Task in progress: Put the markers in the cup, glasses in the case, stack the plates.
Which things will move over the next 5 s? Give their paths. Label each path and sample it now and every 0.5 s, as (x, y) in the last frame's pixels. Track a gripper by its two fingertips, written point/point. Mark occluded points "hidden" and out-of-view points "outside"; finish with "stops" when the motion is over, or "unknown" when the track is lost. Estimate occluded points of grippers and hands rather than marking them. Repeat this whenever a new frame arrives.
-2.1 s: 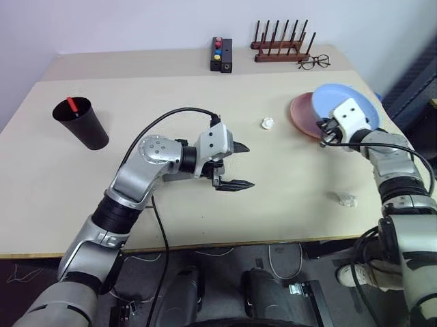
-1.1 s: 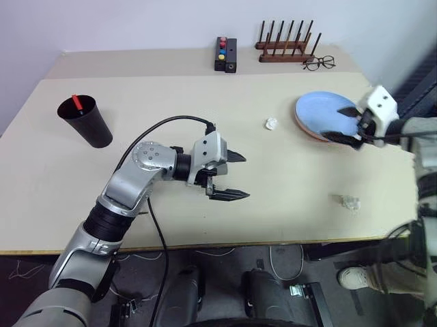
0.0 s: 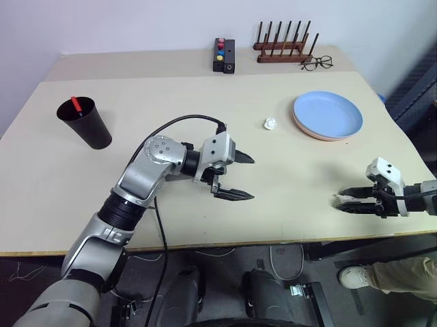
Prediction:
crumpled white paper wad: (346, 200) (337, 185) (333, 139) (324, 124) hidden (319, 125) stops
left gripper: (255, 162)/(255, 197) (256, 159)/(257, 194) (243, 140)/(258, 167) (235, 130)/(256, 152) (223, 121)/(248, 140) (212, 122)/(237, 140) (207, 129)/(233, 148) (203, 132)/(229, 151) (195, 134)/(222, 152) (187, 136)/(215, 153) (182, 136)/(208, 154)
right gripper: (337, 193)/(335, 207) (329, 178)/(328, 183) (325, 132)/(323, 135) (326, 111)/(311, 123) (303, 110)/(284, 131) (280, 121)/(263, 140) (274, 121)/(256, 137) (274, 117)/(254, 131) (276, 118)/(258, 129) stops

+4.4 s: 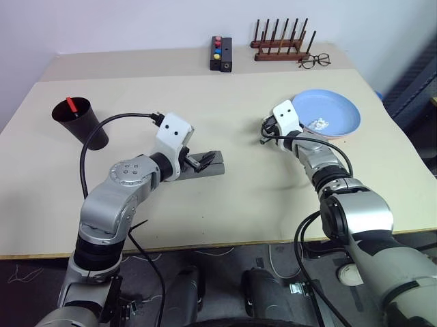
small white paper ball: (269, 123) (269, 123) (269, 123) (269, 123) (269, 123) (269, 123) (269, 123) hidden (319, 82) hidden hidden
left gripper: (188, 136)/(216, 153) (183, 136)/(210, 154) (177, 136)/(203, 155) (181, 147)/(206, 169) (185, 148)/(210, 171) (187, 148)/(212, 171) (190, 147)/(214, 170) (191, 146)/(216, 169) (203, 142)/(226, 165) (203, 137)/(227, 160) (186, 146)/(210, 169)
right gripper: (277, 119)/(262, 127) (277, 118)/(259, 128) (277, 117)/(257, 129) (275, 119)/(263, 127) (273, 120)/(266, 125) (274, 121)/(265, 127) (275, 121)/(264, 129) (275, 122)/(267, 128) (312, 89)/(305, 94) (334, 88)/(315, 95) (340, 111)/(322, 123)

